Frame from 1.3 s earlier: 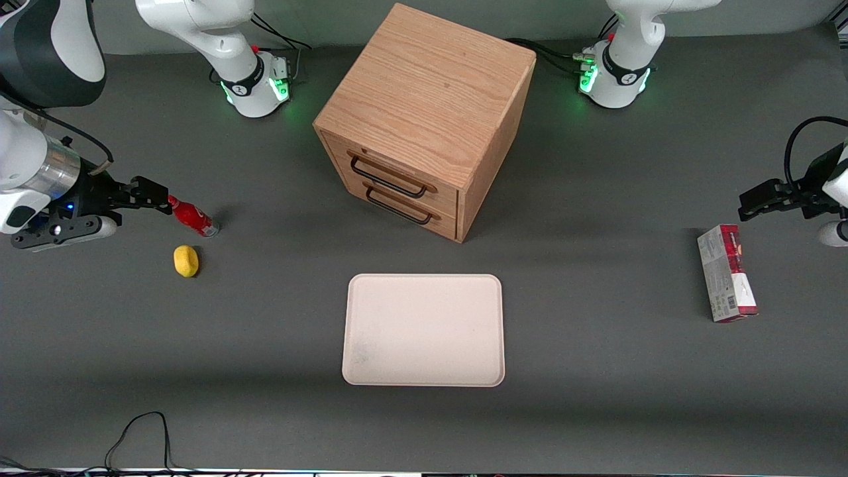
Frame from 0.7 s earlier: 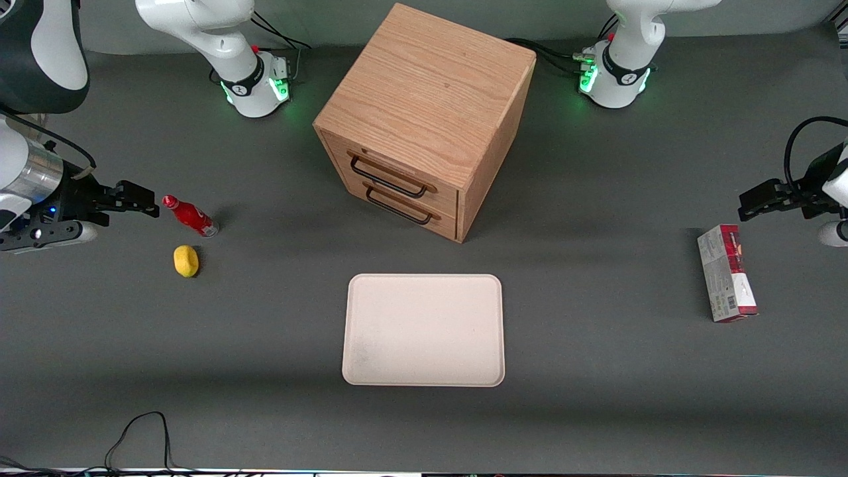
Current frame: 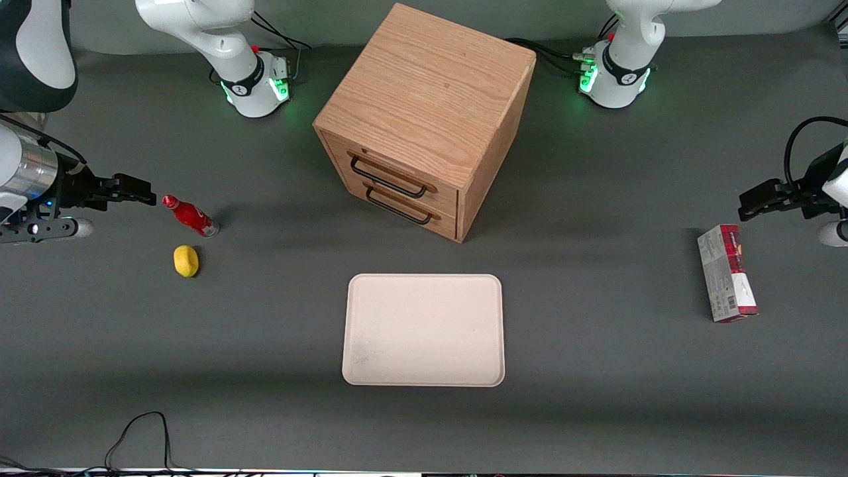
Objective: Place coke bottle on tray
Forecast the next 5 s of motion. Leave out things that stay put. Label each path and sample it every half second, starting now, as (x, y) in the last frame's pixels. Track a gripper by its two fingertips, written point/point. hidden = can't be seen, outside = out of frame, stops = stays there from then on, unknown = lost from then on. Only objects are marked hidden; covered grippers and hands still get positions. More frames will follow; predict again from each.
red coke bottle: (192, 217) (192, 217) (192, 217) (192, 217) (192, 217) (192, 217) (191, 218) (190, 219) (186, 220) (136, 209) (141, 236)
gripper: (109, 206)/(153, 201) (95, 187)/(141, 181) (70, 160)/(116, 153) (100, 181)/(142, 174) (145, 203)/(182, 197) (152, 204)/(187, 199) (158, 204)/(186, 199) (168, 204)/(180, 202) (159, 205)/(171, 203) (101, 194)/(116, 191) (99, 219)/(115, 218)

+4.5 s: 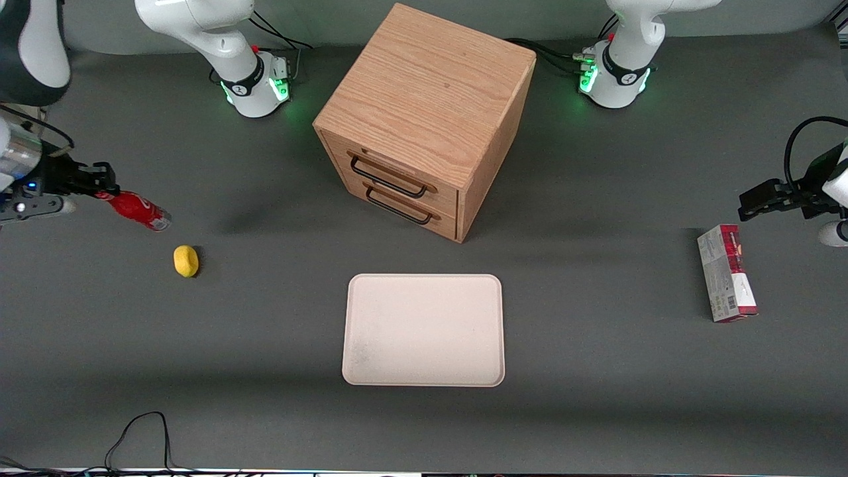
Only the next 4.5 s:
red coke bottle: (136, 209) (141, 236) (234, 286) (316, 342) (344, 348) (355, 348) stops
gripper: (101, 194)/(116, 191) (99, 219)/(115, 218) (204, 275)/(219, 276) (295, 332)/(309, 334) (336, 332)/(349, 334) (335, 333)/(348, 335) (316, 335)/(354, 341) (273, 315)/(316, 315) (161, 260)/(204, 251) (115, 206)/(158, 197)

